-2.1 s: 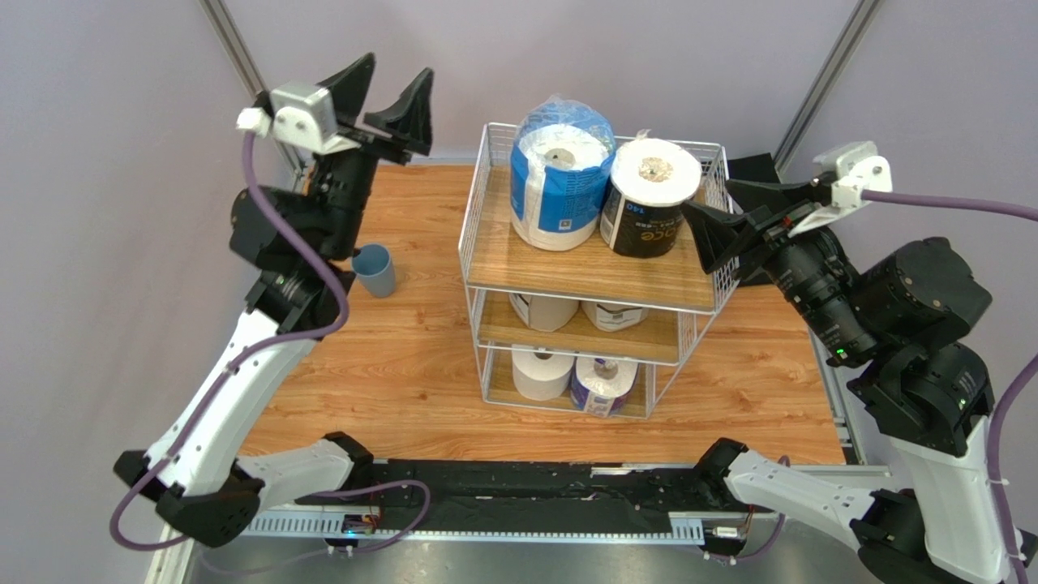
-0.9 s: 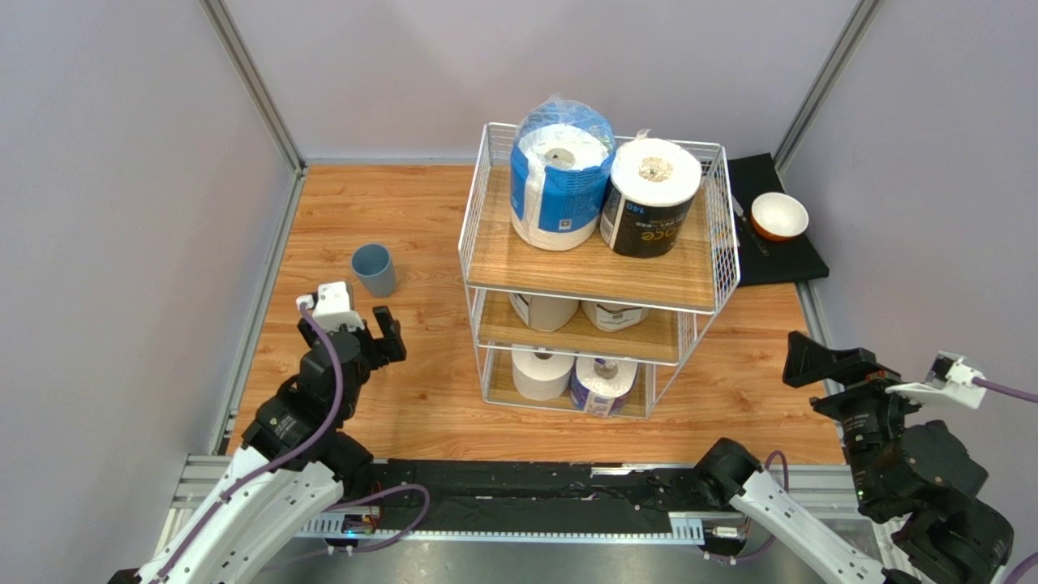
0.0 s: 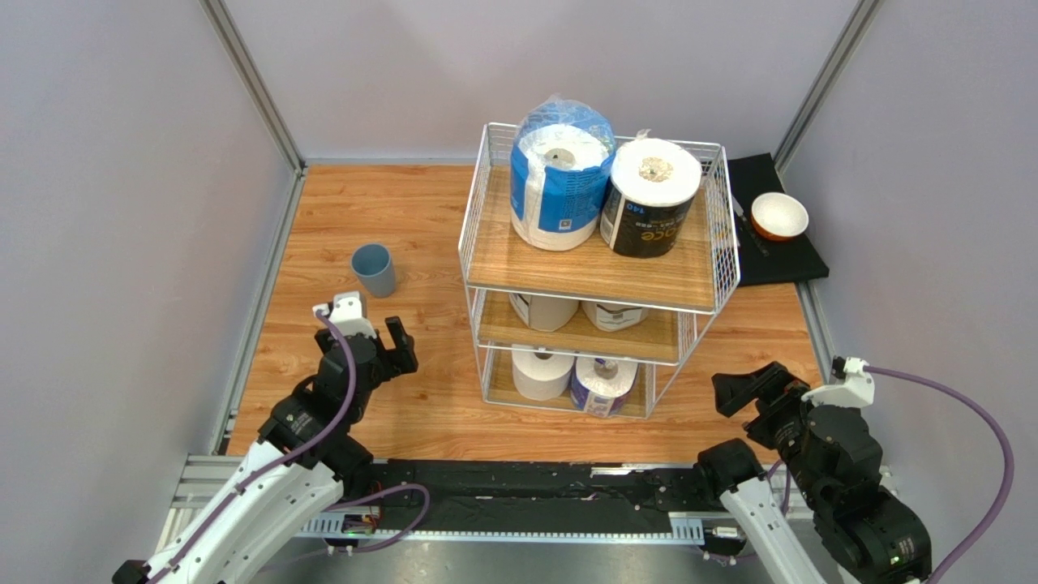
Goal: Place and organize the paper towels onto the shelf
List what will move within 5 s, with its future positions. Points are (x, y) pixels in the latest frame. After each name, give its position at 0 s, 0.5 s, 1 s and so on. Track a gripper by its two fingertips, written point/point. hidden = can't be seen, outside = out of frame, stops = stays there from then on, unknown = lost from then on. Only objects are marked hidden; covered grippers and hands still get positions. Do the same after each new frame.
robot's left gripper: (366, 345)/(410, 337) (374, 343)/(417, 336) (373, 343)/(417, 337) (378, 343)/(422, 338) (380, 343)/(423, 339) (385, 345)/(428, 341) (389, 346)/(431, 342) stops
robot's right gripper: (716, 377)/(758, 400) (713, 369)/(757, 392) (740, 311)/(786, 343) (761, 288)/(813, 297) (677, 342)/(703, 295) (646, 359)/(662, 328) (652, 368)/(667, 332) (645, 394)/(654, 353) (634, 425)/(643, 381) (634, 419)/(648, 377) (635, 384)/(656, 346)

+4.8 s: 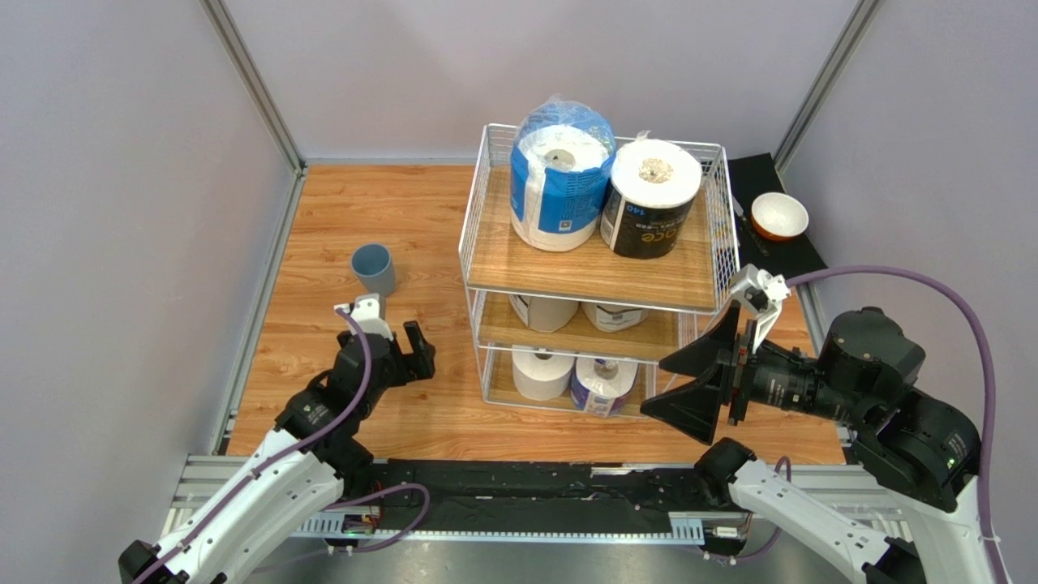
white wire shelf with wooden tiers: (592, 268) (567, 267) (550, 266) (551, 266) (550, 266) (553, 262) (563, 256) stops
blue-wrapped paper towel roll: (561, 175) (538, 171) (524, 168) (526, 167) (524, 167) (527, 164) (535, 159) stops
black-wrapped paper towel roll: (649, 198) (626, 200) (611, 201) (612, 201) (610, 201) (613, 195) (621, 185) stops
white paper roll with label: (543, 297) (526, 292) (515, 289) (516, 289) (515, 289) (517, 286) (522, 282) stops
white paper roll with label: (618, 297) (598, 297) (585, 297) (586, 297) (585, 297) (588, 292) (595, 283) stops
plain white paper roll: (542, 368) (524, 364) (513, 362) (513, 362) (513, 362) (515, 360) (522, 356) stops
purple-wrapped paper roll: (603, 381) (584, 381) (571, 381) (571, 381) (571, 381) (575, 377) (582, 370) stops
robot's right gripper: (639, 402)/(657, 363) (630, 390)/(649, 345) (614, 415)/(634, 364) (638, 394)/(662, 346) (607, 408)/(627, 353) (602, 385)/(638, 332) (632, 356)/(677, 309) (638, 354)/(685, 310) (620, 372)/(664, 329) (618, 373)/(667, 339) (646, 392)/(688, 353)

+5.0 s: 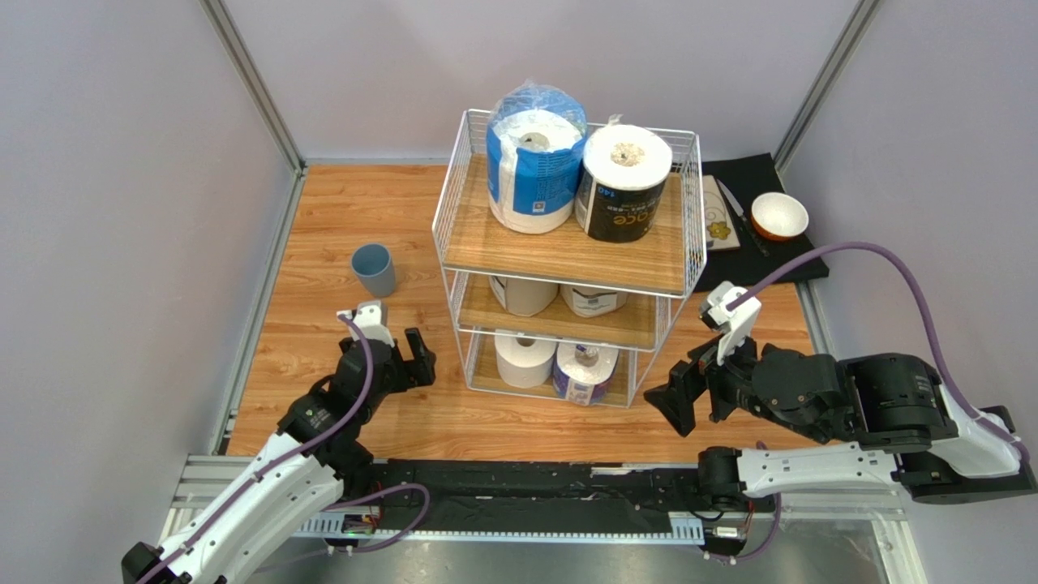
robot's right gripper: (644, 394)/(686, 355) (625, 408)/(660, 362) (612, 390)/(646, 344) (611, 374)/(644, 333) (614, 340)/(654, 309) (611, 371)/(642, 335) (610, 425)/(635, 386) (592, 406)/(631, 379) (586, 392)/(629, 377) (589, 389)/(611, 383) (600, 380)/(609, 379)

